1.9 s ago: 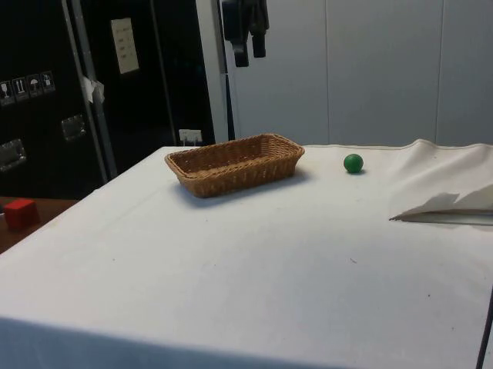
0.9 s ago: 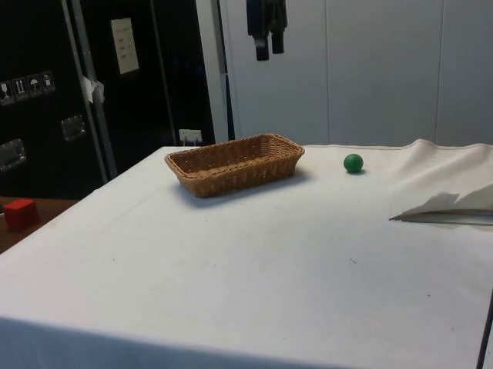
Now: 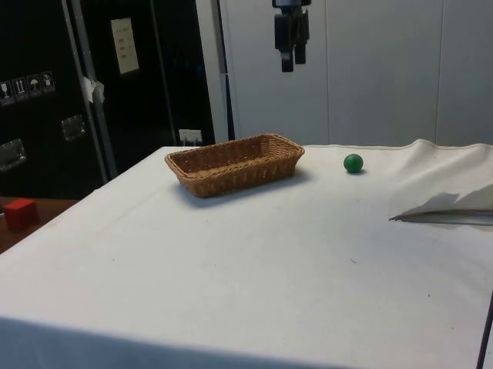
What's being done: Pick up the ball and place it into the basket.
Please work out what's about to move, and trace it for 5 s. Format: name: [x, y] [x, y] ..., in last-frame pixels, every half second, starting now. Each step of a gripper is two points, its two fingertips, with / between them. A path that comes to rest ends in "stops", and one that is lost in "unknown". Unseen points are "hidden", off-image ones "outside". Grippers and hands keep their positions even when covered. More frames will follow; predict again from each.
black robot gripper: [287, 70]/[300, 62] [303, 76]/[314, 69] [316, 83]/[327, 76] [329, 95]/[339, 87] [339, 110]/[349, 101] [346, 121]/[356, 111] [350, 127]/[359, 118] [348, 130]/[358, 121] [348, 133]/[358, 123] [350, 136]/[360, 126] [349, 141]/[360, 131]

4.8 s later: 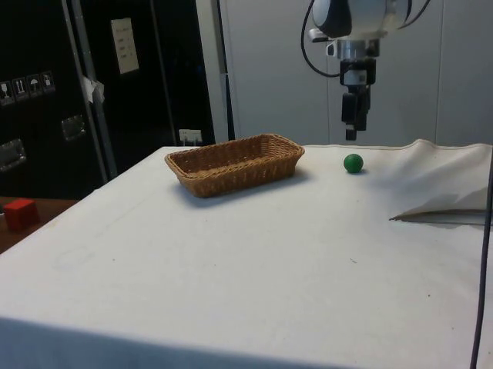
green ball: [354, 163] [354, 163] [354, 163] [354, 163] [354, 163] [354, 163] [355, 163] [356, 159] [355, 150] [350, 139] [343, 133]
black robot gripper: [350, 138]/[361, 128] [348, 144]/[359, 134] [347, 148]/[359, 138] [340, 154]/[354, 143] [337, 162]/[352, 150] [340, 167]/[355, 155] [345, 169]/[357, 159] [345, 164]/[355, 156] [344, 156]/[353, 148] [340, 145]/[348, 138] [333, 139]/[341, 132]

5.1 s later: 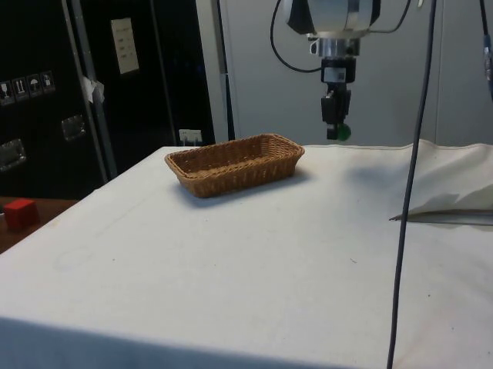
green ball: [342, 132] [327, 131] [310, 129] [289, 123] [267, 123] [246, 133] [232, 150] [226, 158] [236, 166] [249, 166] [260, 163]
black robot gripper: [332, 138]/[340, 131] [317, 137]/[325, 130] [300, 134]/[307, 127] [278, 128]/[286, 121] [256, 127]/[265, 120] [233, 138]/[243, 131] [221, 153]/[230, 147] [216, 162]/[226, 155] [213, 161]/[230, 157] [206, 151]/[224, 148] [196, 139]/[212, 139]

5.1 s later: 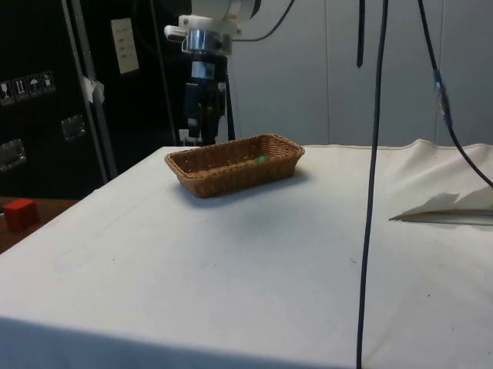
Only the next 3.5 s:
black robot gripper: [193, 136]/[210, 137] [189, 135]/[206, 135] [198, 125]/[213, 126] [207, 116]/[220, 118] [217, 114]/[229, 116] [225, 121]/[236, 118] stops

